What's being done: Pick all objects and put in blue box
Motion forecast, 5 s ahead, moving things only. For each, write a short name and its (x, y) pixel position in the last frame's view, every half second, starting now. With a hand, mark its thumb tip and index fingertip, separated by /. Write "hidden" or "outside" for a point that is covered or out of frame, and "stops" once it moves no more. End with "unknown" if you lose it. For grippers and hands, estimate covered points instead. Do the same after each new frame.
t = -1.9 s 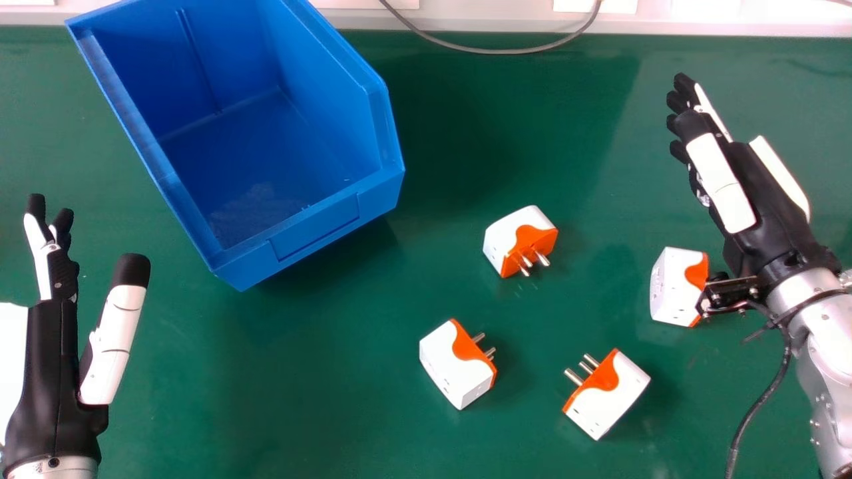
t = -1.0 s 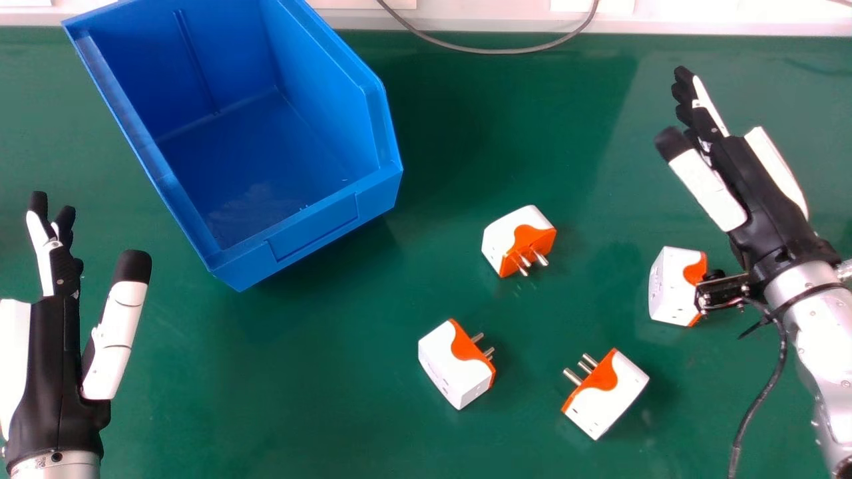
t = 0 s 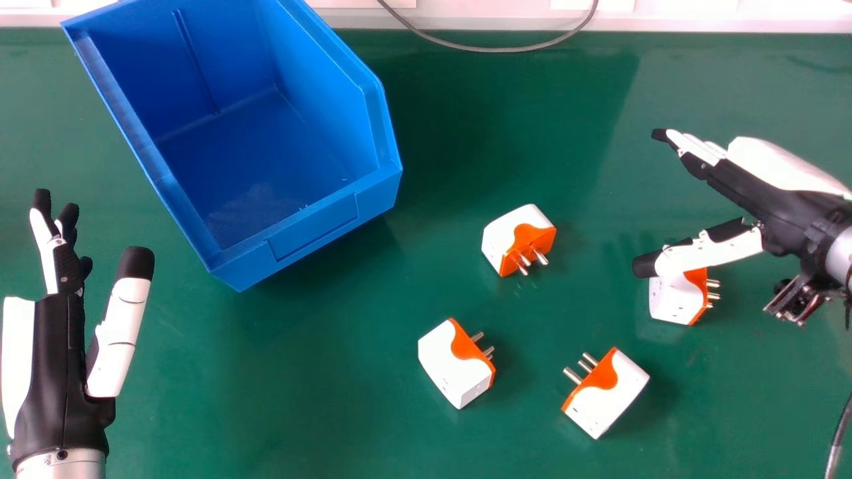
white and orange plug adapter: (679, 285) (679, 285) (679, 285) (679, 285) (679, 285) (679, 285) (679, 285) (678, 275) (675, 271) (678, 257) (683, 266)
left robot hand: (138, 251)/(43, 193) (140, 251)/(44, 194) (133, 250)/(36, 193) (126, 254)/(32, 198) (124, 253)/(31, 197) (124, 254)/(33, 197) (117, 254)/(25, 198) stops
right robot hand: (638, 267)/(655, 134) (656, 303)/(654, 162) (678, 319)/(659, 172) (686, 350)/(660, 209) (676, 349)/(652, 210) (675, 350)/(648, 220) (675, 347)/(646, 224) (680, 322)/(644, 229) (682, 317)/(646, 241) (687, 299)/(648, 229) (694, 310)/(656, 237)

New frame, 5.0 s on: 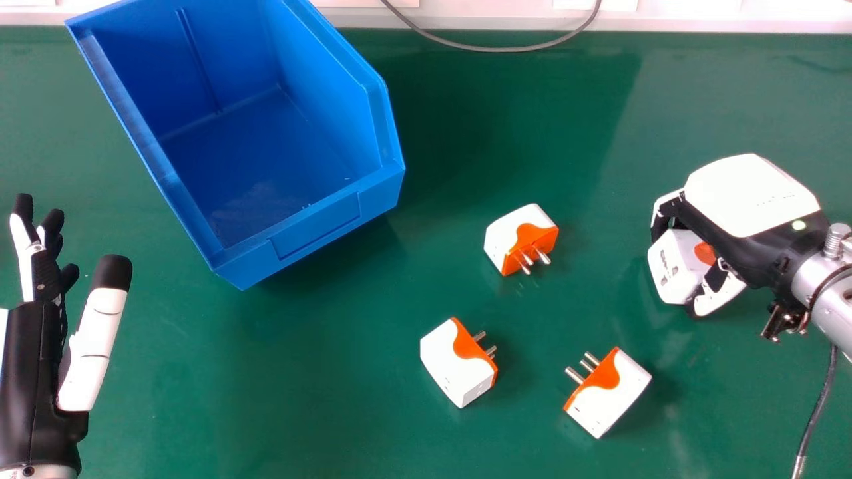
white and orange plug adapter: (683, 266) (687, 264) (672, 224) (536, 221) (438, 203) (356, 180) (275, 156) (270, 140) (284, 126) (269, 104) (215, 110)
left robot hand: (116, 259)/(24, 197) (116, 256)/(24, 195) (119, 251)/(28, 190) (130, 242)/(40, 185) (135, 241)/(43, 185) (137, 243)/(44, 187) (139, 244)/(45, 189) (148, 246)/(51, 189) (158, 247)/(58, 190) (168, 244)/(67, 187) (175, 242)/(76, 186)
right robot hand: (694, 310)/(656, 237) (697, 308)/(662, 234) (678, 273)/(646, 190) (549, 274)/(500, 185) (454, 258)/(401, 167) (373, 235)/(321, 142) (293, 212)/(241, 118) (286, 194)/(239, 102) (298, 178)/(257, 87) (285, 157)/(240, 61) (275, 161)/(200, 29)

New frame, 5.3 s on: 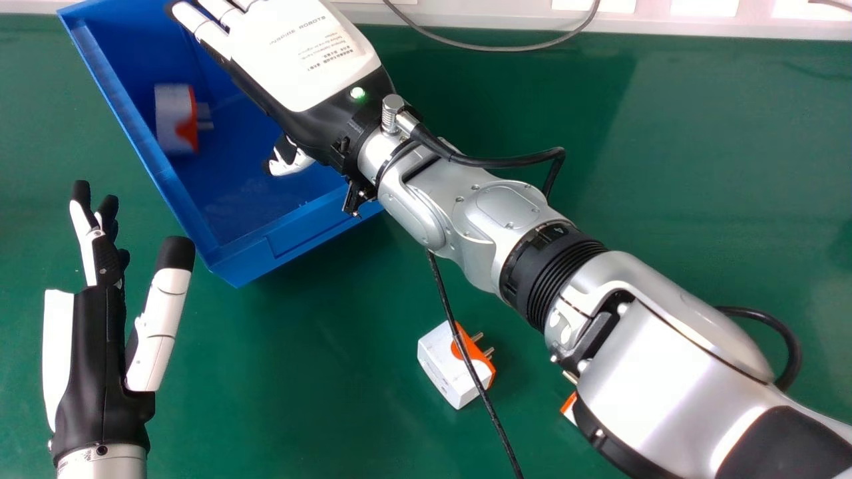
white and orange plug adapter: (178, 118) (196, 129) stops
white and orange plug adapter: (606, 394) (606, 394) (606, 394) (606, 394) (606, 394) (606, 400) (606, 407) (595, 406) (572, 399) stops
left robot hand: (178, 241)/(81, 185) (178, 239)/(81, 183) (176, 234)/(81, 180) (172, 230)/(79, 179) (165, 227)/(71, 176) (160, 226)/(65, 176) (157, 225)/(60, 176) (158, 226)/(61, 178) (159, 224)/(62, 176) (161, 221)/(65, 173) (163, 218)/(69, 170)
right robot hand: (269, 168)/(173, 8) (248, 144)/(167, 1) (257, 205)/(220, 11) (460, 245)/(511, 53) (557, 342)/(630, 184) (579, 374)/(637, 247) (586, 385)/(629, 279) (575, 391)/(635, 272) (558, 399)/(635, 257) (555, 420)/(624, 274) (551, 440)/(613, 291)

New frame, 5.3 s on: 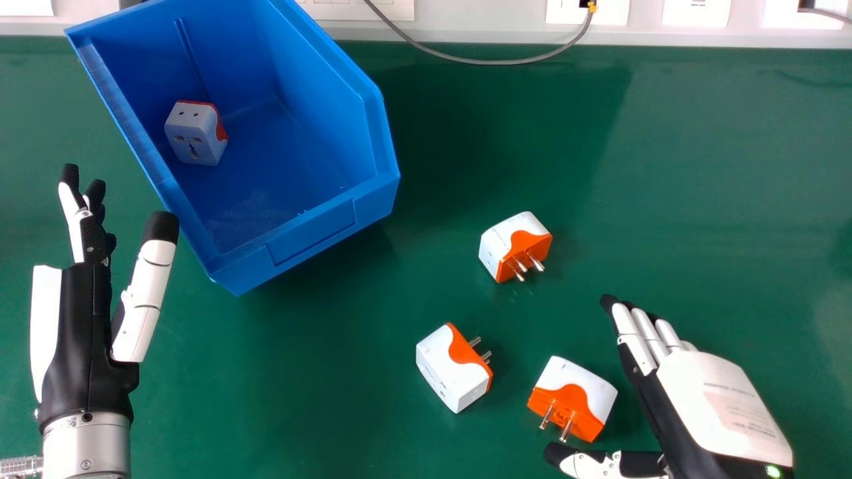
white and orange plug adapter: (572, 399) (572, 399) (572, 399) (572, 399) (576, 415) (580, 417) (571, 377) (452, 280) (285, 160) (236, 78) (265, 49)
right robot hand: (549, 452)/(606, 301) (545, 452)/(596, 305) (541, 452)/(587, 309) (538, 451)/(578, 313) (544, 470)/(565, 369) (548, 473)/(568, 373) (537, 441)/(556, 330) (426, 360)/(433, 225) (270, 236)/(262, 111) (232, 148)/(221, 37) (264, 118)/(259, 7)

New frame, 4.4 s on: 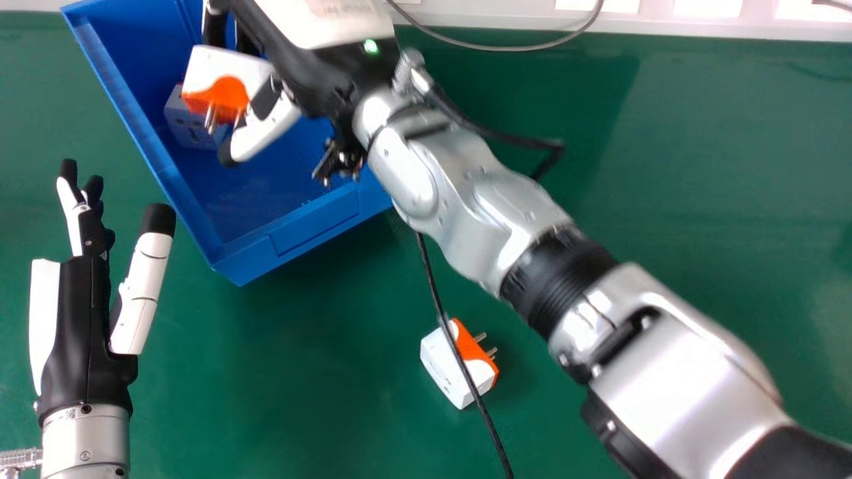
white and orange plug adapter: (196, 129) (196, 129) (196, 129) (196, 129) (196, 129) (180, 126) stops
white and orange plug adapter: (229, 87) (264, 45) (272, 66) (274, 63) (263, 120) (252, 110) stops
right robot hand: (225, 157)/(212, 45) (260, 114)/(258, 3) (282, 133)/(264, 25) (292, 127)/(262, 22) (212, 100)/(228, 4) (181, 87)/(198, 0) (231, 163)/(278, 6) (335, 280)/(404, 65) (438, 421)/(492, 235) (437, 448)/(477, 281) (425, 437)/(460, 282)

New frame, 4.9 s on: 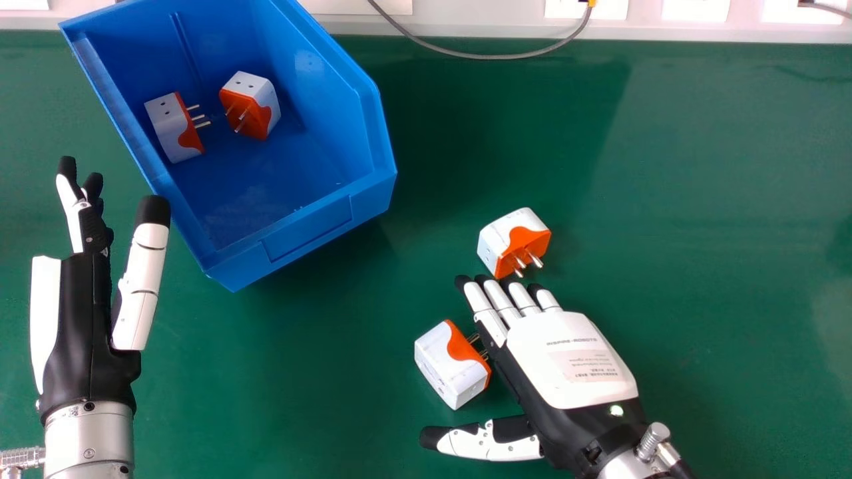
white and orange plug adapter: (457, 363) (457, 363) (457, 363) (457, 363) (455, 361) (450, 354) (450, 342) (452, 350) (441, 355) (367, 274) (260, 172)
right robot hand: (425, 436)/(461, 281) (425, 438)/(458, 287) (427, 439)/(458, 292) (429, 438)/(454, 296) (428, 428)/(444, 296) (423, 405)/(439, 290) (427, 392)/(441, 289) (439, 405)/(443, 304) (439, 416)/(427, 306) (364, 345)/(344, 219) (264, 244)/(235, 114)

